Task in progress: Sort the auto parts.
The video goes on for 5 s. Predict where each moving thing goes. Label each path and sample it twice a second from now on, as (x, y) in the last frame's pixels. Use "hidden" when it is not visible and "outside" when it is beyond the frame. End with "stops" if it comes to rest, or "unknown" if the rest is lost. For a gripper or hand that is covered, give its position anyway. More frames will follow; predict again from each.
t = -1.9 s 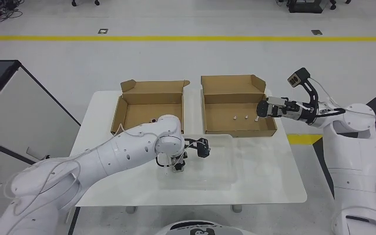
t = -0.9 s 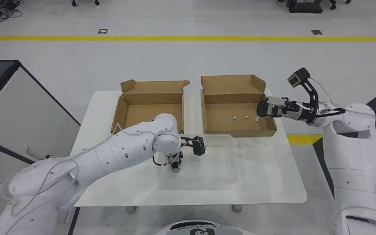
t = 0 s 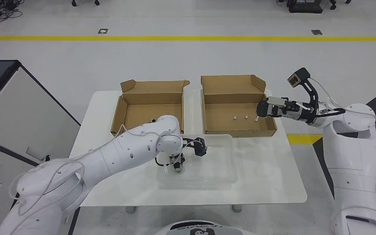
silver metal ring: (179, 169) (186, 157) (187, 152) (193, 134) (194, 113) (166, 107) (137, 84) (139, 75) (138, 88) (143, 96) (154, 96)
robot's left gripper: (178, 163) (185, 152) (186, 144) (196, 126) (192, 105) (171, 103) (138, 75) (152, 72) (164, 91) (140, 82) (160, 88)

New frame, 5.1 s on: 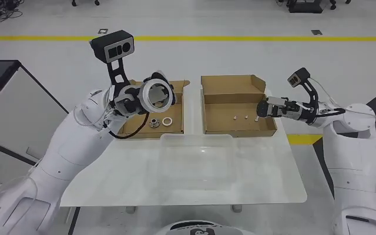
silver metal ring: (156, 96) (137, 93) (146, 96) (190, 98) (201, 99) (181, 97) (152, 106) (143, 112) (140, 116) (137, 119) (137, 120)
robot's left gripper: (162, 90) (147, 88) (155, 90) (194, 94) (196, 97) (177, 94) (146, 104) (134, 116) (136, 114) (134, 117) (134, 119)

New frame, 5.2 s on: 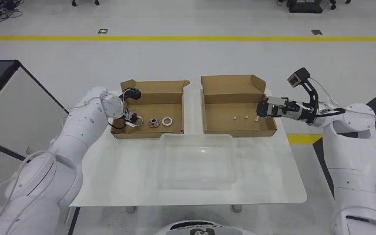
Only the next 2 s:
robot's left gripper: (134, 119) (134, 118) (138, 109) (154, 91) (156, 95)

